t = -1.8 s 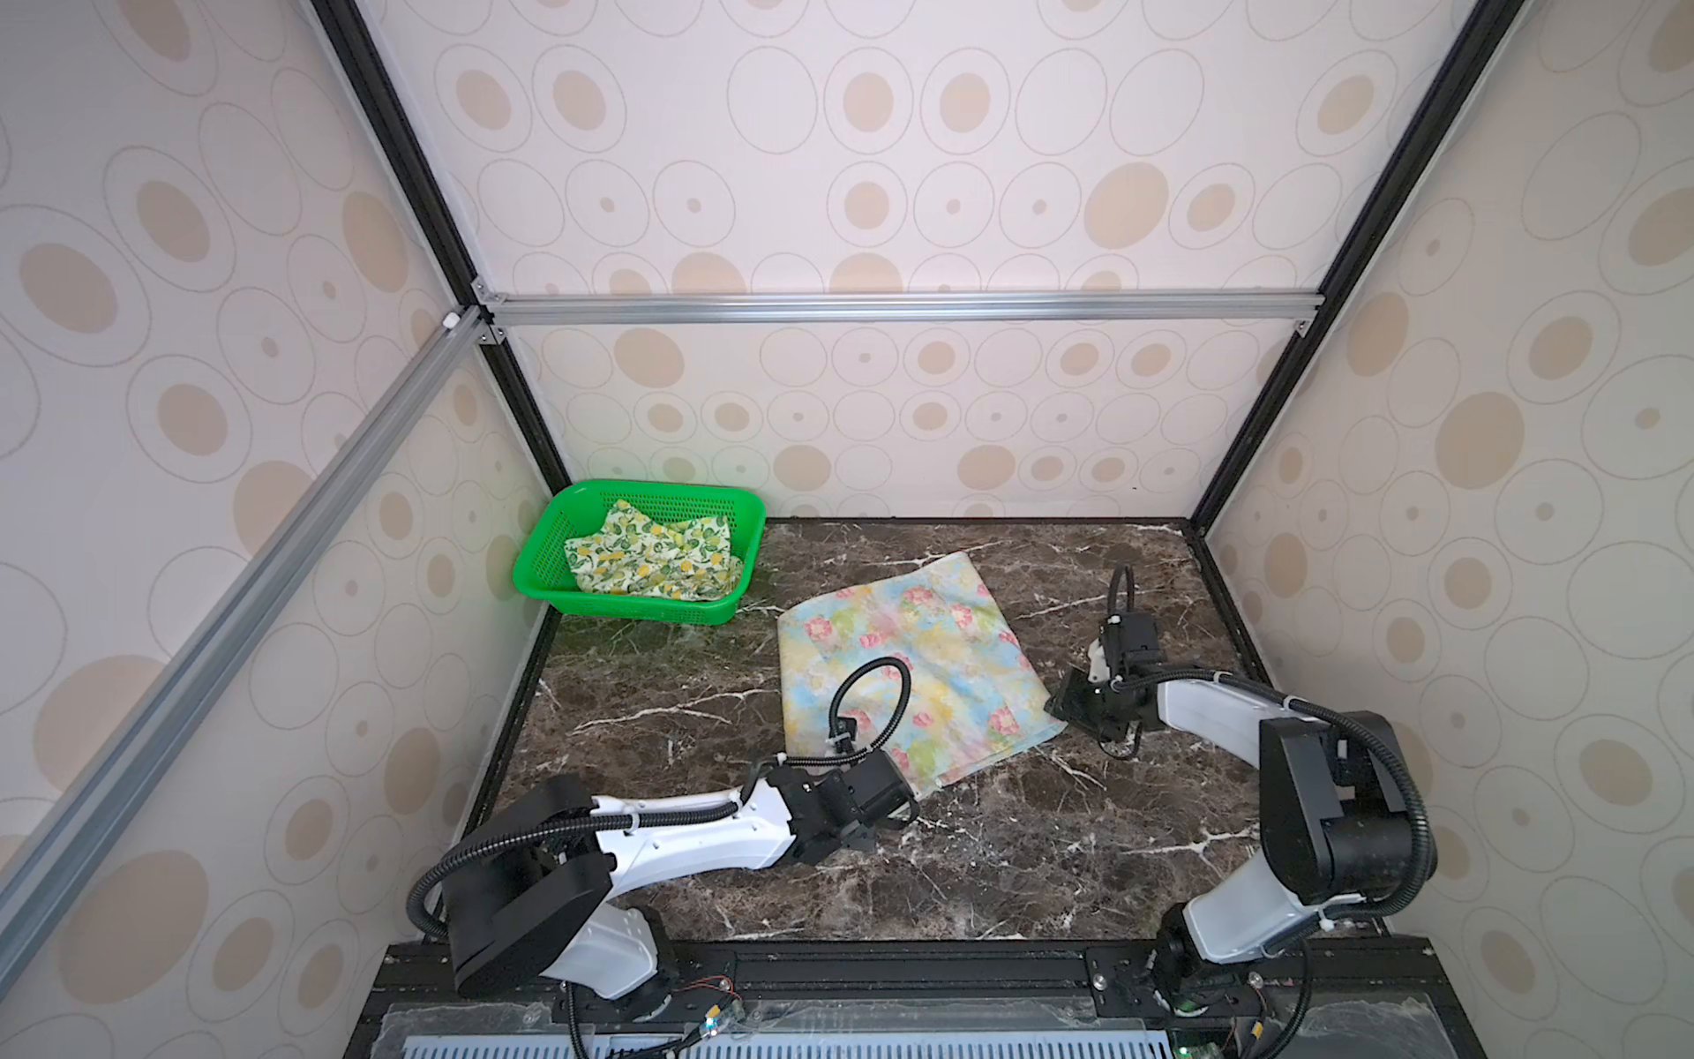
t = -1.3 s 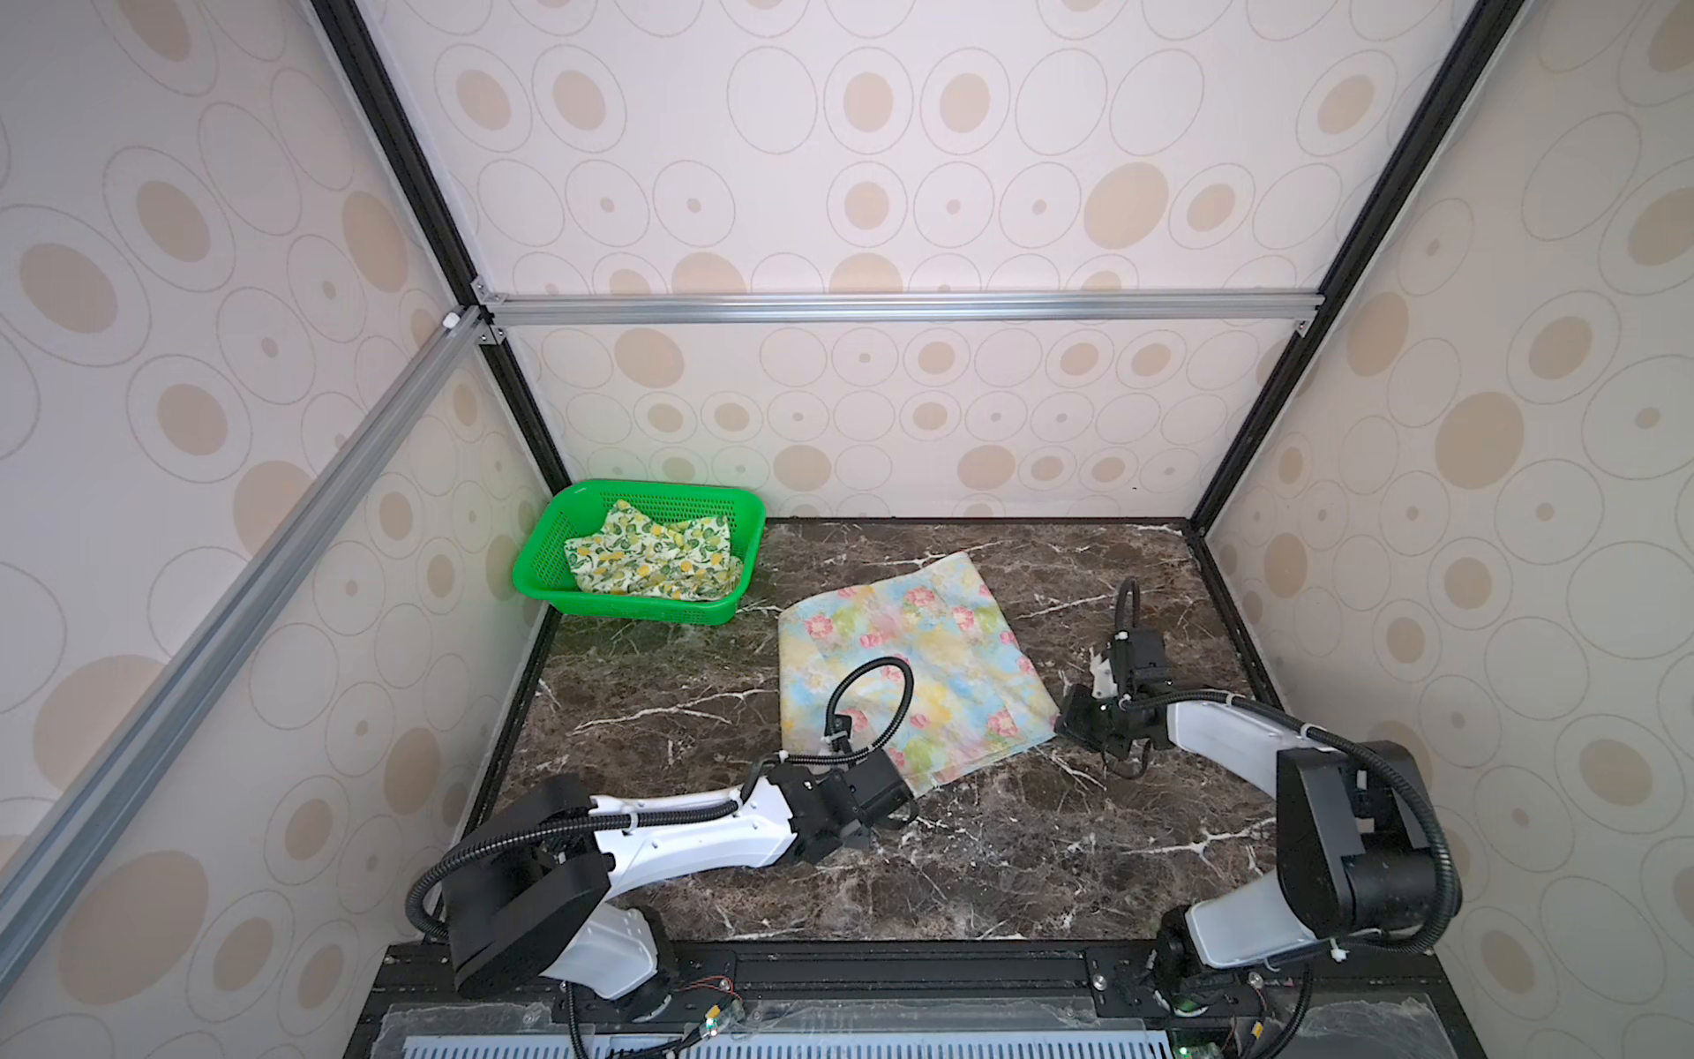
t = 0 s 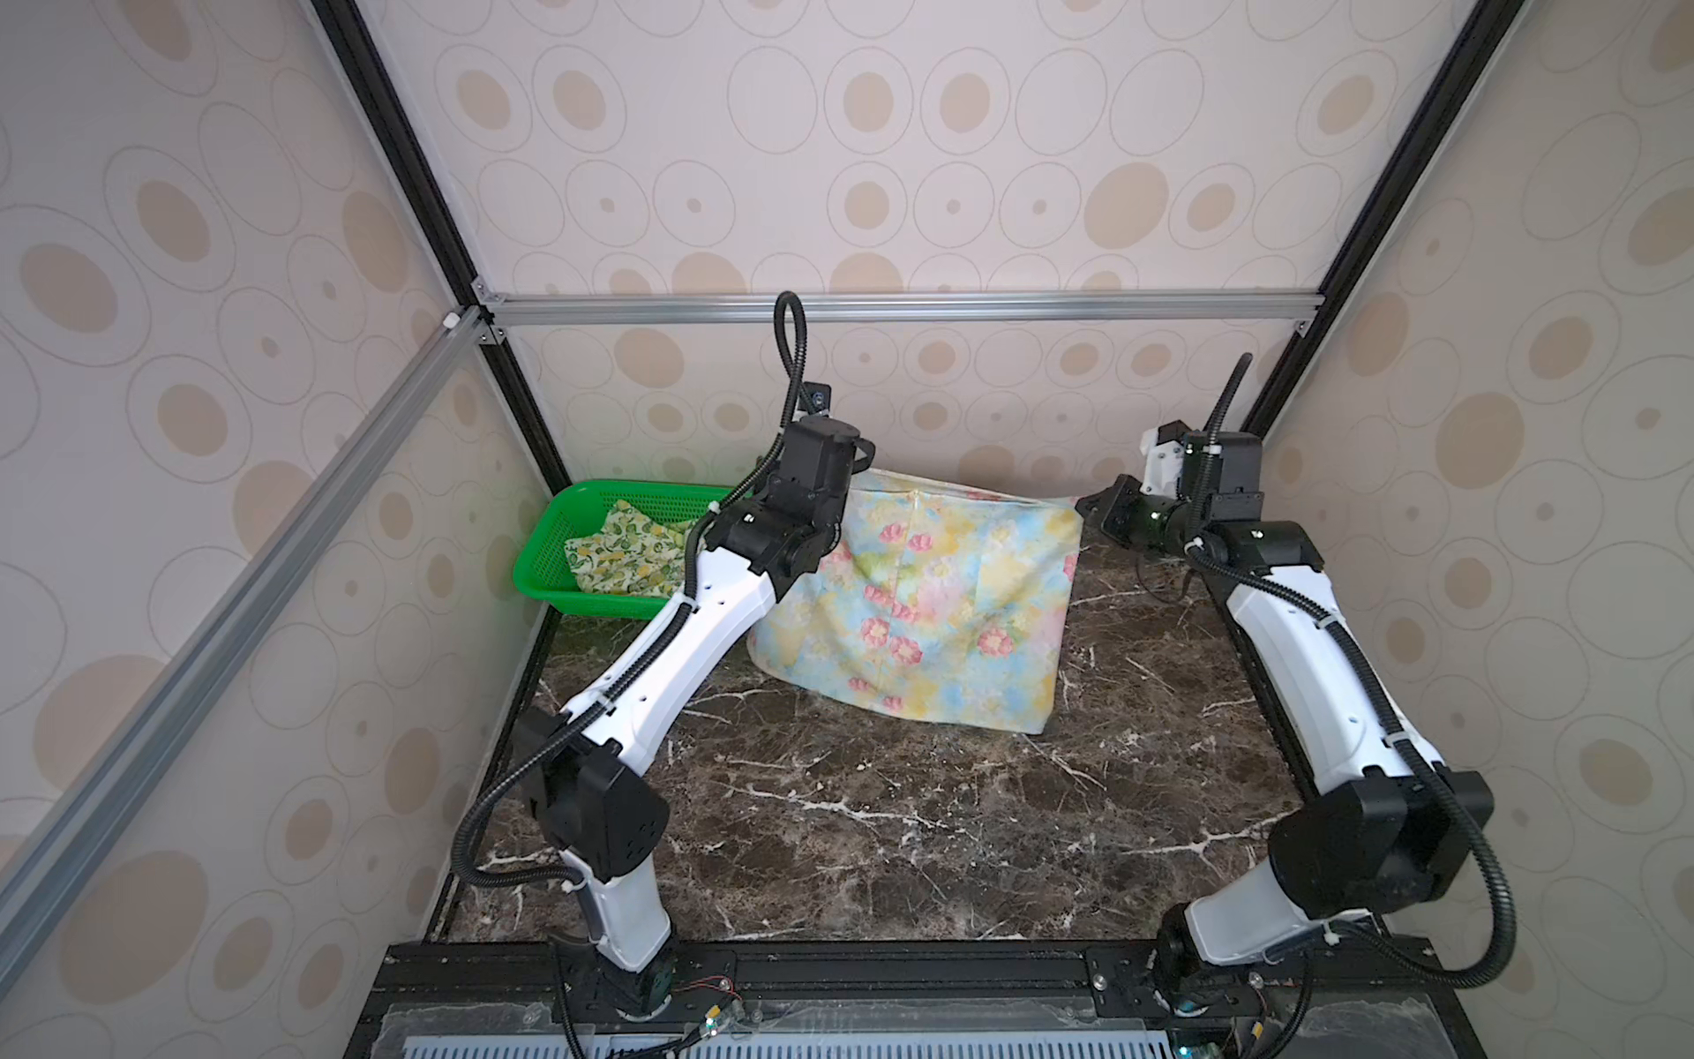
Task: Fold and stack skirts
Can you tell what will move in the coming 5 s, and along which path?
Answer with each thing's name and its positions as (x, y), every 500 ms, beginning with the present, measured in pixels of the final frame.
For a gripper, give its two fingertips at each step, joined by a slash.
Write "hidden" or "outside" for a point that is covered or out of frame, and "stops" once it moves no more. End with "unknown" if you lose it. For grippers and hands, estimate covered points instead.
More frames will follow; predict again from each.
pastel floral skirt: (926, 604) (958, 511) (945, 623) (937, 691) (937, 691) (937, 691) (937, 691) (934, 688) (931, 670) (930, 647) (931, 586)
robot's left gripper: (790, 461)/(790, 461) (797, 497)/(798, 497) (812, 746)/(813, 746) (783, 768)/(821, 767) (798, 772)/(838, 776) (811, 777)/(836, 781) (826, 768)/(827, 768) (831, 760)/(831, 761) (808, 690)/(809, 690) (752, 611)/(753, 611) (791, 525)/(792, 525)
robot's right gripper: (1081, 504)/(1082, 505) (1091, 514)/(1092, 515) (1072, 743)/(1073, 744) (1074, 742)/(1094, 757) (1066, 755)/(1090, 771) (1067, 773)/(1089, 786) (1068, 759)/(1083, 767) (1069, 761)/(1070, 762) (1078, 682)/(1080, 683) (1085, 623)/(1086, 623) (1090, 554)/(1091, 555)

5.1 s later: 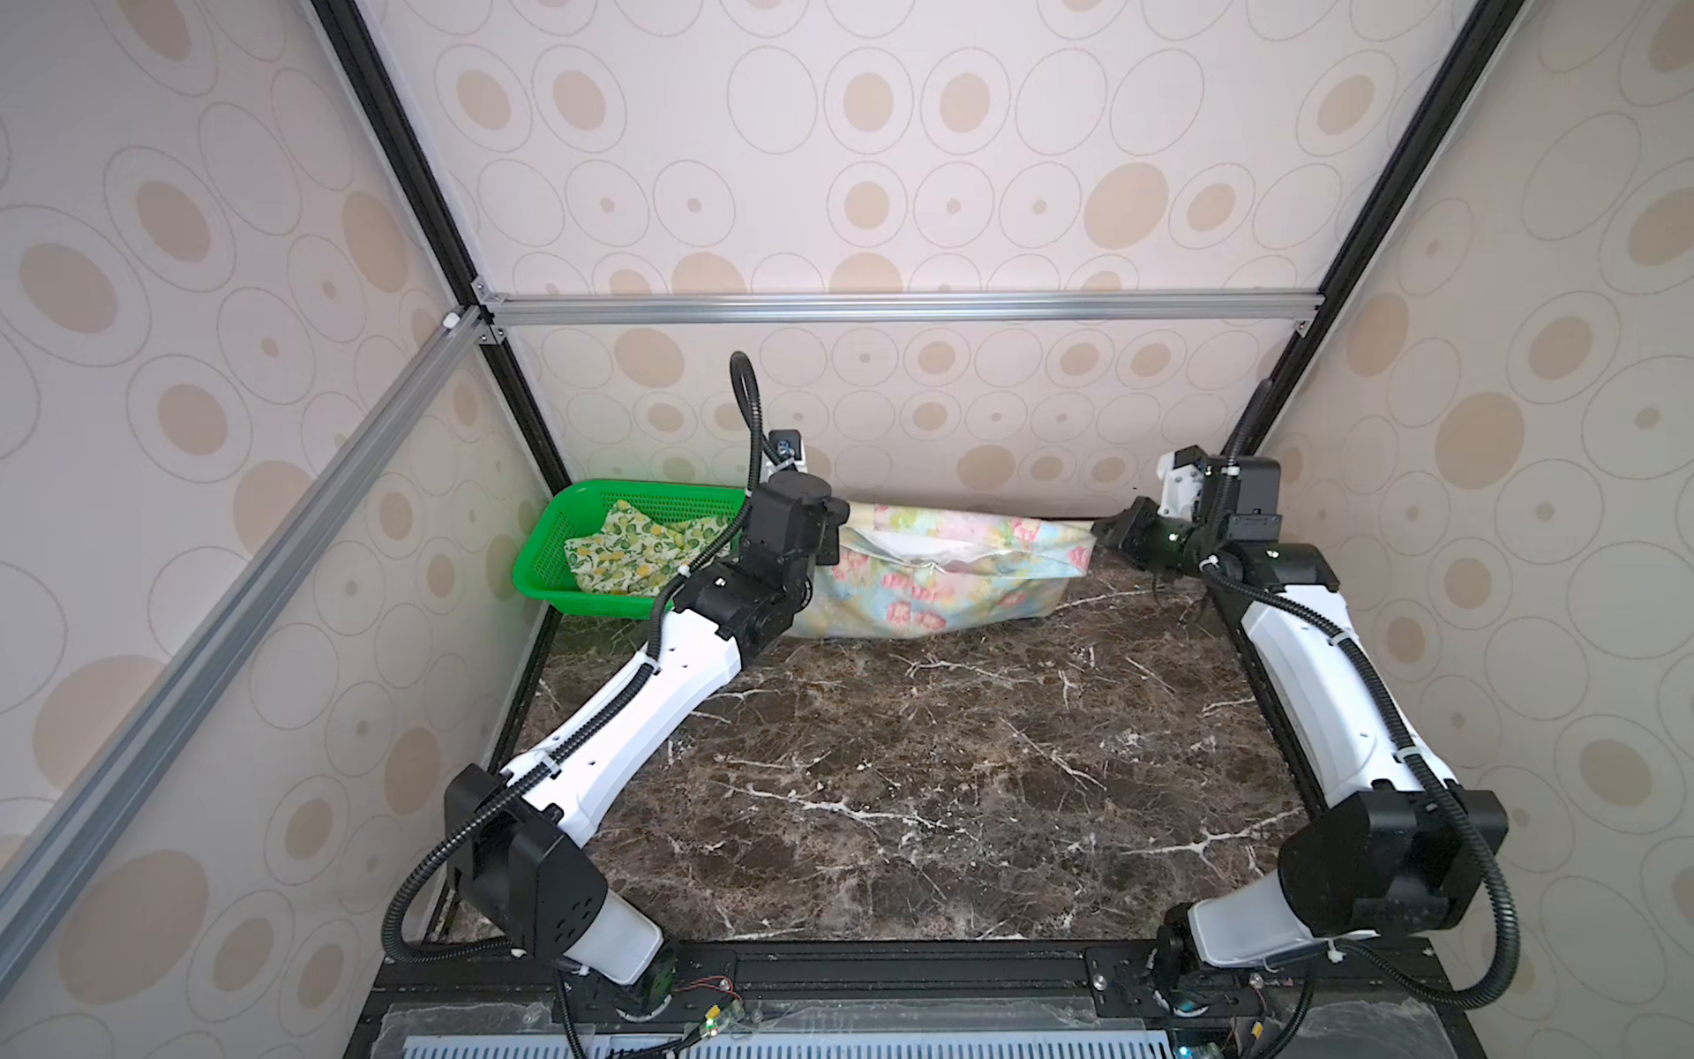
pastel floral skirt: (932, 569) (929, 630) (911, 704) (911, 704) (903, 699) (911, 680) (904, 677) (913, 658) (932, 672) stops
robot's left gripper: (794, 500)/(794, 500) (784, 600)/(785, 600) (754, 756)/(783, 752) (763, 767)/(787, 764) (775, 785)/(795, 784) (848, 817)/(868, 820) (847, 782)/(868, 786) (875, 806)/(893, 810) (914, 794)/(936, 800) (738, 698)/(780, 692) (751, 695)/(782, 689)
robot's right gripper: (1097, 527)/(1098, 528) (1079, 626)/(1081, 627) (1066, 744)/(1087, 763) (1029, 762)/(1031, 763) (1020, 775)/(1022, 775) (1040, 728)/(1042, 728) (1025, 743)/(1027, 744) (1032, 700)/(1033, 701) (1026, 717)/(1039, 722) (997, 749)/(1013, 752) (984, 743)/(997, 746)

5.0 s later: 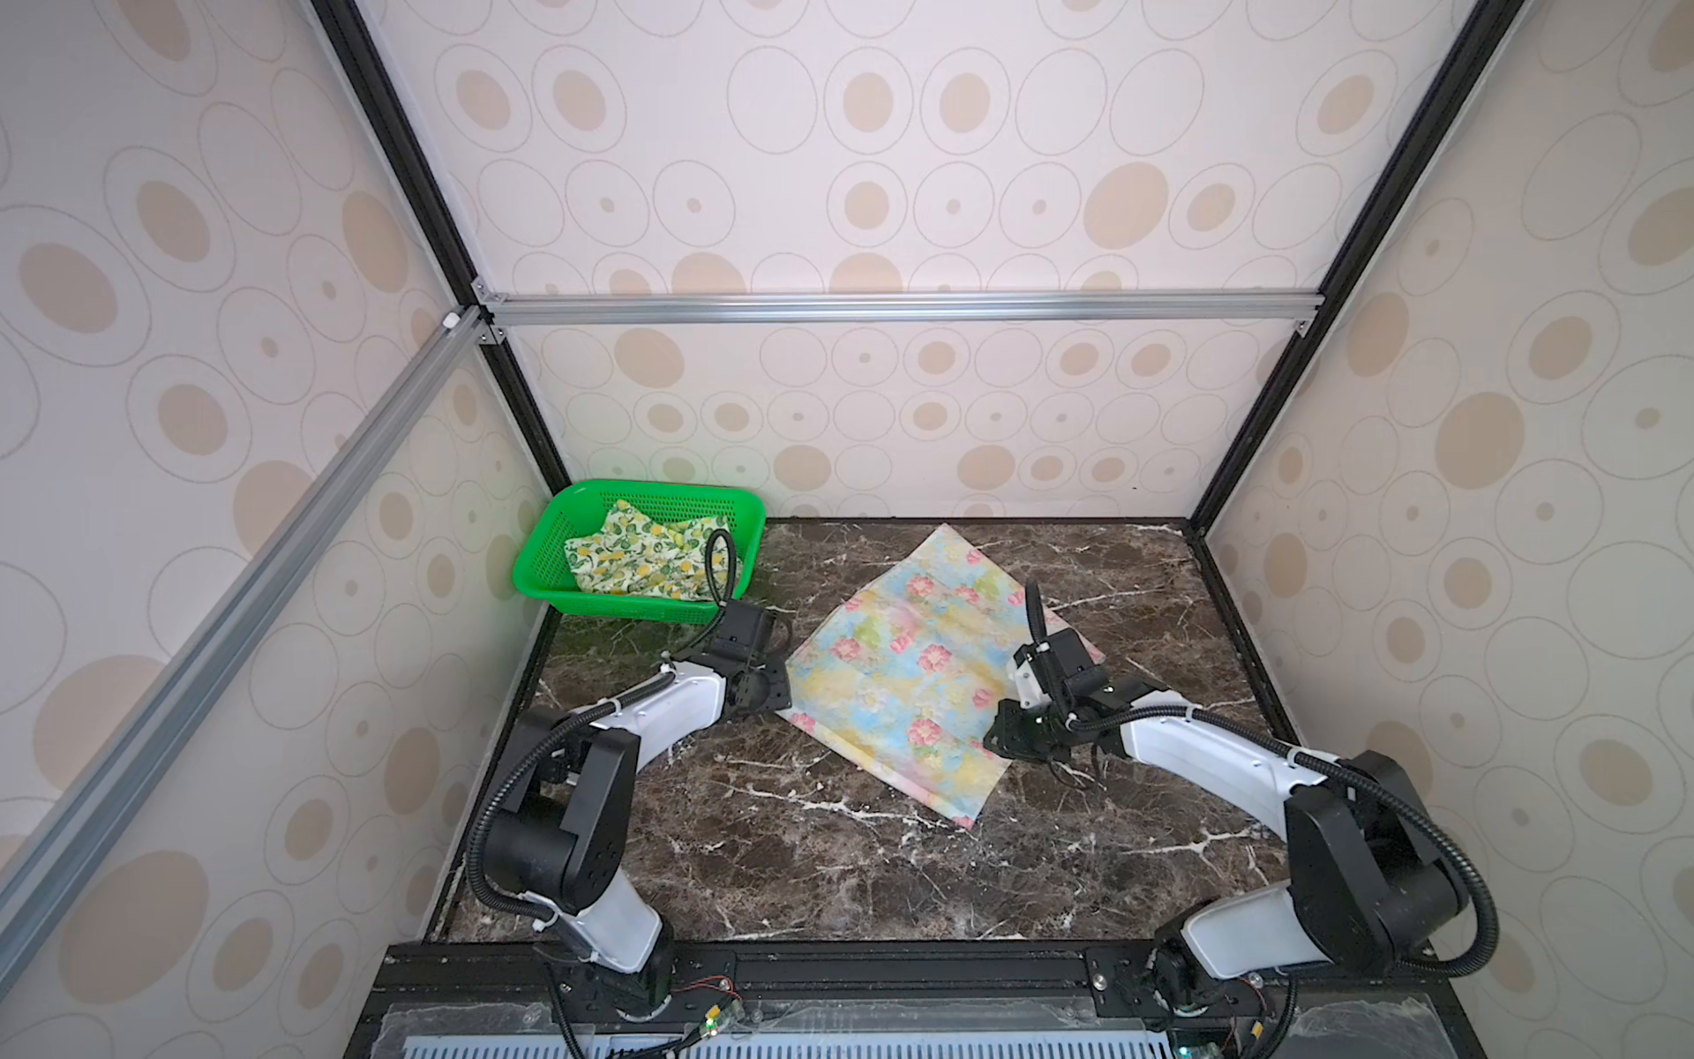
pastel floral skirt: (932, 672) (932, 672) (932, 672) (932, 672) (932, 672) (929, 672) (921, 672) (901, 686) (866, 722) (846, 742) (846, 737)
robot's left gripper: (751, 695)/(782, 689) (753, 692)/(776, 686) (753, 693)/(771, 688) (761, 688)/(762, 688) (758, 690)/(758, 690) (757, 689)/(758, 689) (754, 687)/(754, 687) (721, 660)/(721, 660) (677, 686)/(677, 686) (704, 650)/(705, 649) (770, 593)/(771, 593)
robot's right gripper: (984, 743)/(997, 746) (978, 740)/(989, 742) (978, 739)/(989, 742) (977, 747)/(988, 748) (944, 812)/(968, 801) (955, 818)/(971, 808) (954, 817)/(956, 816) (943, 795)/(945, 794) (904, 871)/(905, 870) (905, 829)/(906, 828) (947, 784)/(949, 784)

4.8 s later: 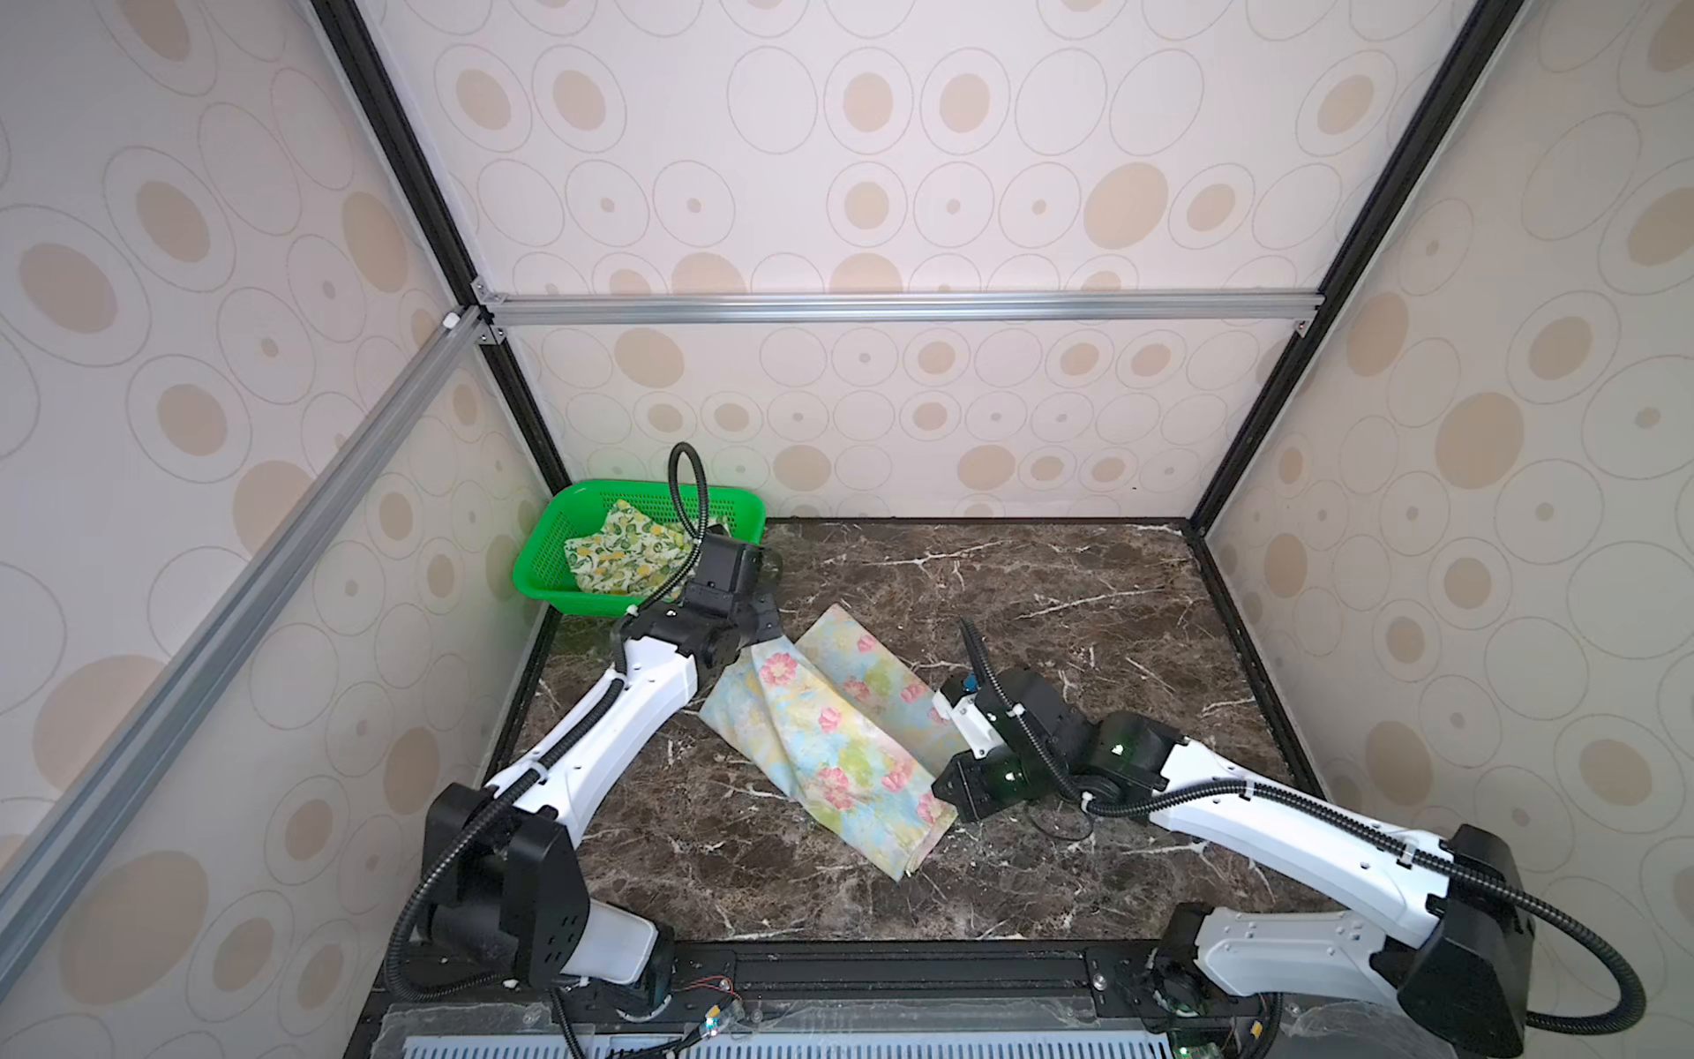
pastel floral skirt: (844, 739) (849, 736) (854, 733) (857, 729) (856, 725) (861, 723) (865, 723) (868, 723) (880, 726) stops
robot's left gripper: (753, 612)/(753, 611) (798, 581)/(798, 581) (820, 589)/(821, 589) (829, 593)/(830, 593) (828, 589)/(828, 589) (830, 593)/(830, 593) (808, 599)/(846, 591) (791, 663)/(810, 660) (781, 705)/(797, 703) (800, 751)/(817, 749) (785, 737)/(804, 736)
robot's right gripper: (936, 790)/(937, 790) (966, 773)/(968, 772) (973, 777)/(974, 777) (976, 777)/(978, 777) (981, 758)/(983, 757) (986, 754)/(988, 754) (976, 745)/(1007, 738) (972, 756)/(973, 756) (977, 759)/(978, 759) (986, 724)/(988, 724) (987, 774)/(989, 774)

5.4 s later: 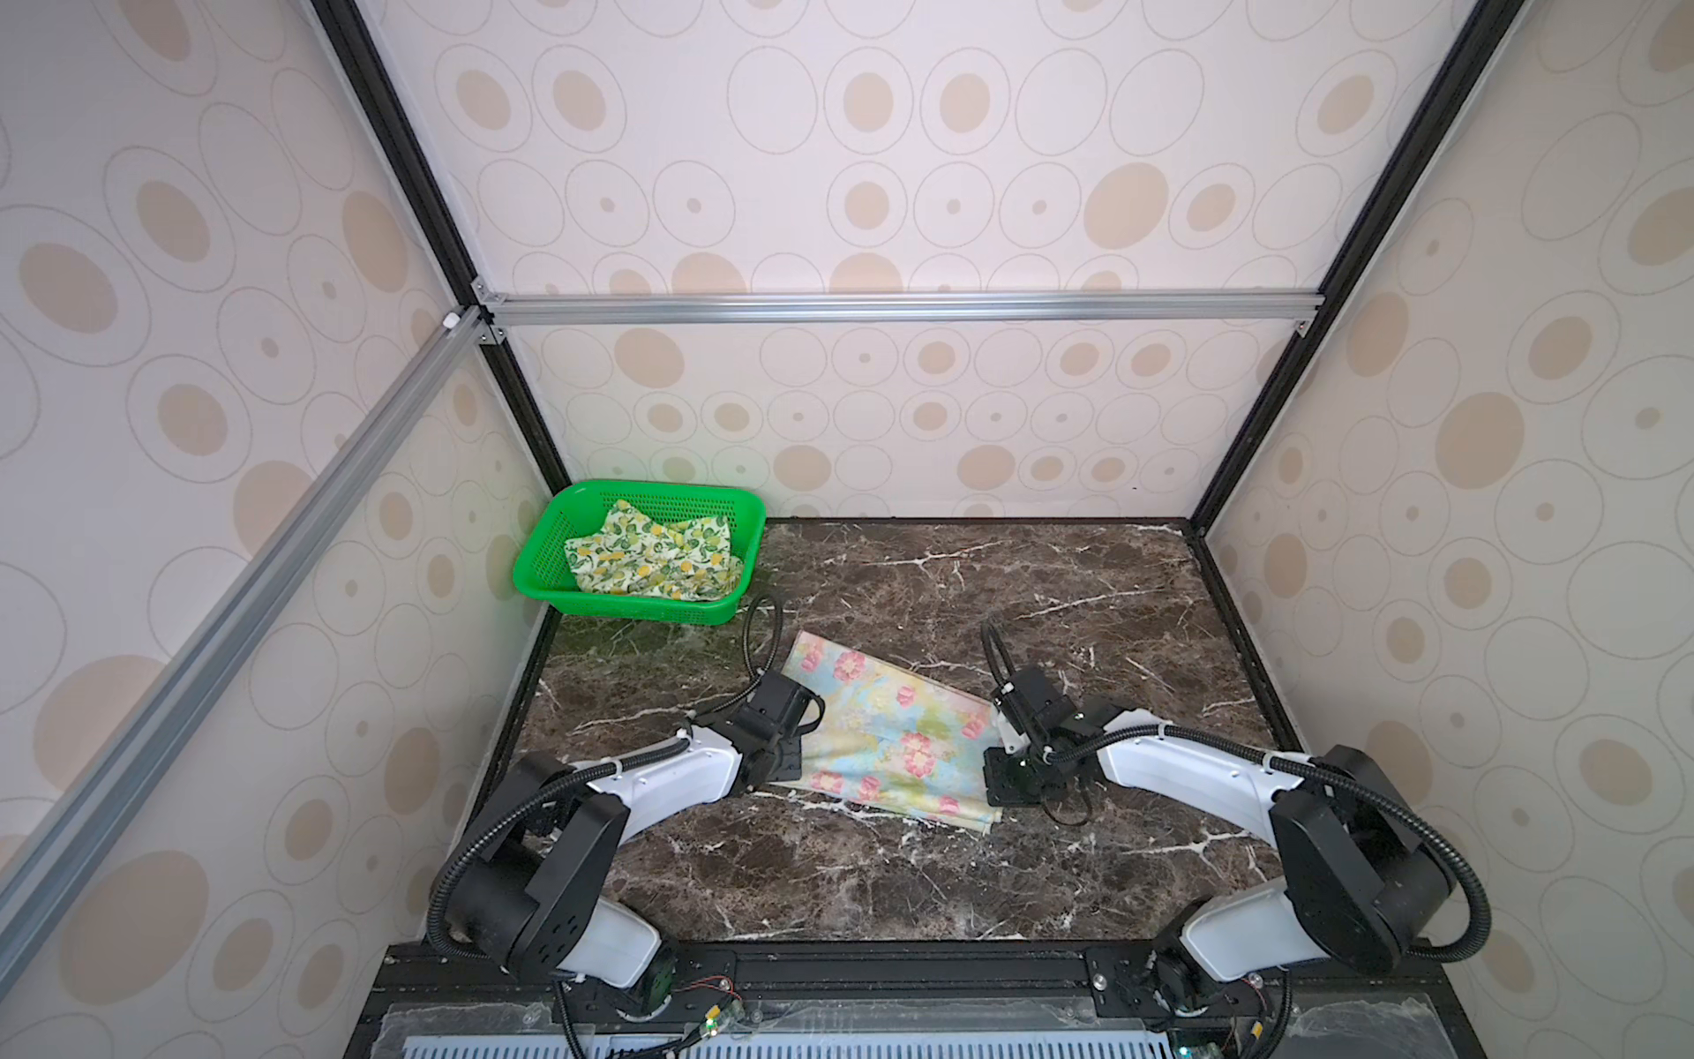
robot's left gripper: (761, 754)/(779, 754) (770, 778)/(786, 776) (778, 766)/(798, 762) (805, 708)/(821, 705) (801, 704)/(815, 702) (790, 711)/(804, 709) (797, 713)/(811, 711) (935, 723)/(944, 725) (974, 756)/(980, 757) stops
robot's right gripper: (992, 796)/(993, 796) (1001, 785)/(1002, 785) (996, 736)/(998, 736) (995, 784)/(997, 784) (1001, 810)/(1003, 811) (996, 788)/(998, 788) (1017, 739)/(1022, 740) (1017, 762)/(1045, 772) (1009, 769)/(1032, 779) (998, 759)/(1015, 769) (991, 753)/(1004, 762)

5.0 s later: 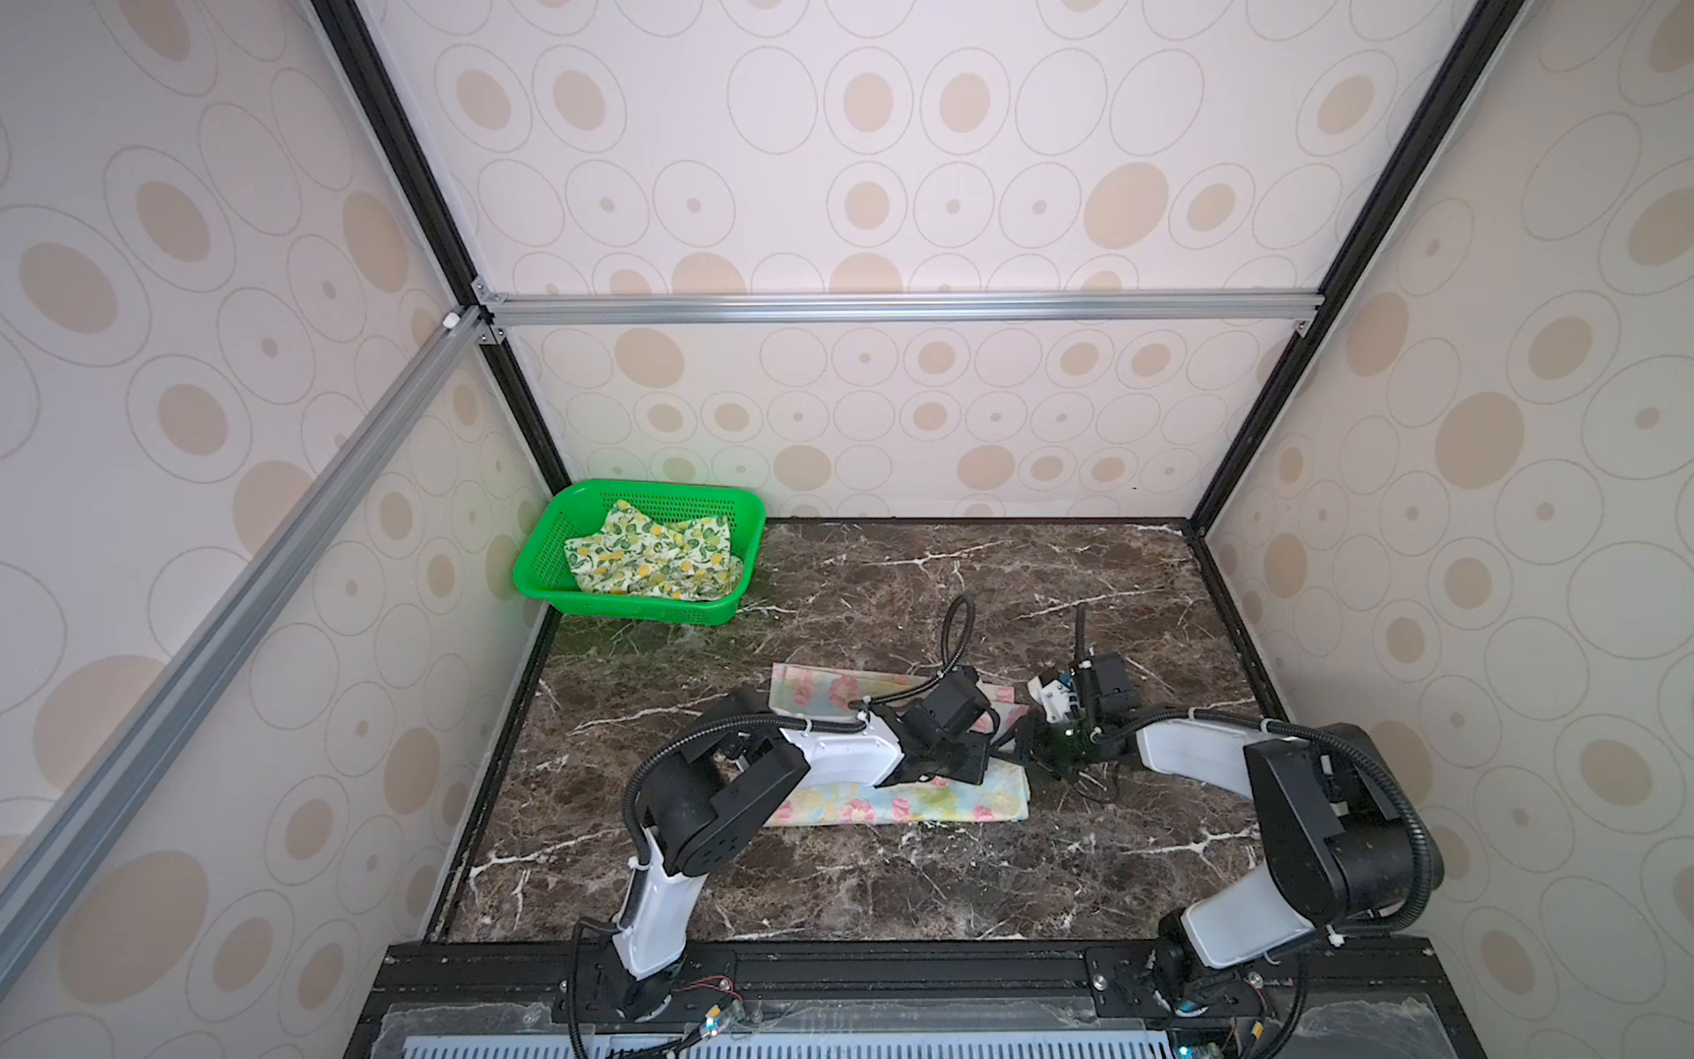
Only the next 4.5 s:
pastel floral skirt: (889, 747) (903, 749) (952, 754) (978, 761) (998, 768) (996, 771) stops
robot's left gripper: (979, 759)/(982, 760) (968, 752)/(969, 752) (871, 735)/(871, 735) (910, 771)/(910, 771) (960, 781)/(961, 781) (964, 783)/(965, 783) (933, 792)/(934, 792) (954, 794)/(954, 795) stops
robot's right gripper: (991, 753)/(1005, 762) (1010, 761)/(1012, 762) (1054, 739)/(1057, 740) (1074, 734)/(1077, 734) (1047, 736)/(1051, 736) (1026, 752)/(1029, 752) (1024, 748)/(1027, 749) (1003, 755)/(1006, 755) (981, 760)/(984, 761) (979, 773)/(982, 773)

